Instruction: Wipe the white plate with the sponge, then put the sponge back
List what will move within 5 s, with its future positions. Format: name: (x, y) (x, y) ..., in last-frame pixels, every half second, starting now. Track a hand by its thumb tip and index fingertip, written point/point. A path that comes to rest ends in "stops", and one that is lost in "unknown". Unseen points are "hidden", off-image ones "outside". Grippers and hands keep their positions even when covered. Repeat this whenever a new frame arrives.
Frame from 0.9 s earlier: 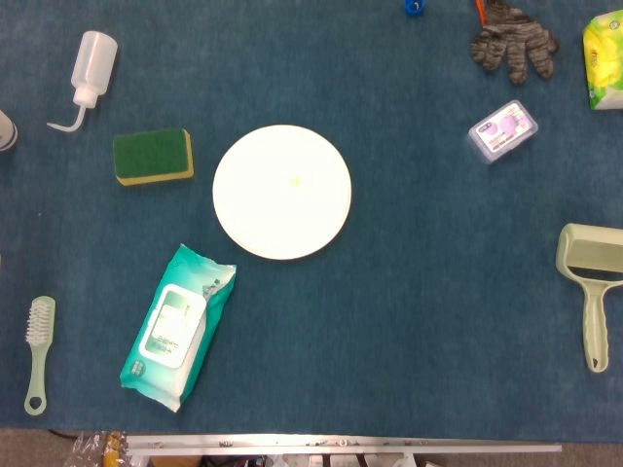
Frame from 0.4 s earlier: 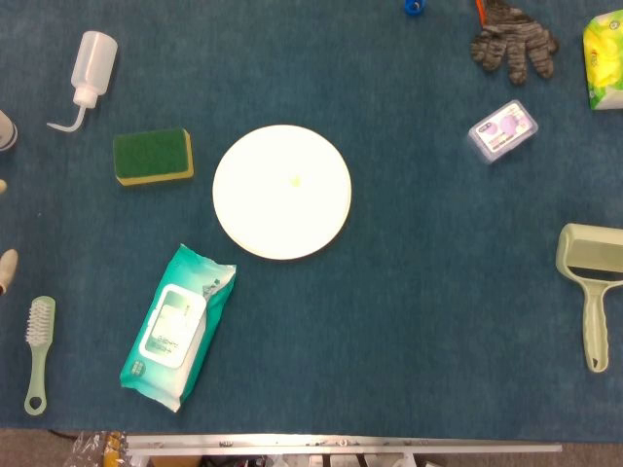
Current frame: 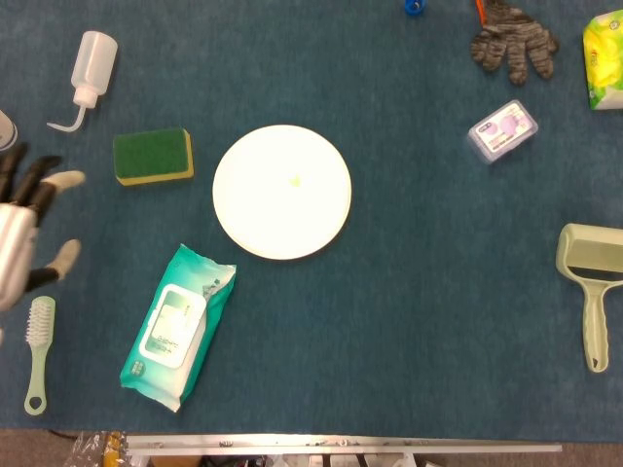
green and yellow sponge: (153, 157) (153, 157) (153, 157) (153, 157) (149, 161) (163, 167) (202, 172) (223, 174) (242, 176) (262, 178) (270, 175)
five-fingered robot hand: (75, 243)/(82, 177) (143, 212)/(147, 152) (147, 193)/(145, 115) (138, 187)/(130, 116) (128, 190)/(123, 126) (135, 192)/(140, 130) (168, 193)/(186, 128) (190, 189)/(217, 129) (211, 187)/(240, 132) (233, 187)/(265, 135) (243, 184)/(276, 136)

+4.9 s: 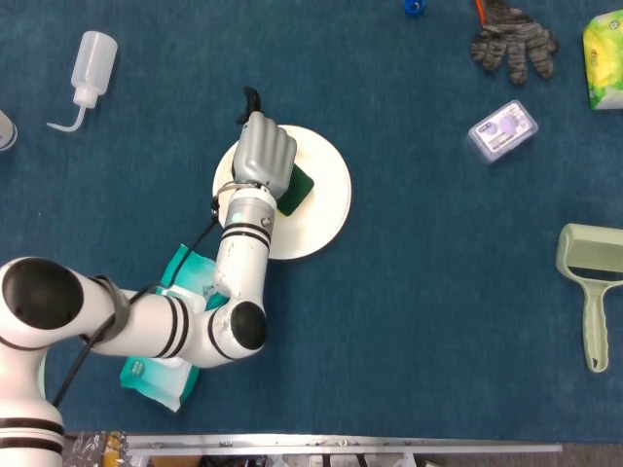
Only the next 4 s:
green and yellow sponge: (274, 179) (252, 161) (264, 166) (269, 167) (245, 157) (221, 154) (179, 167) (161, 171) (161, 171)
five-fingered robot hand: (247, 188)/(280, 139) (226, 171)/(257, 123) (237, 176)/(267, 126) (241, 177)/(270, 127) (217, 169)/(244, 117) (191, 170)/(214, 110) (151, 185)/(167, 114) (138, 182)/(156, 98) (153, 153)/(164, 70)

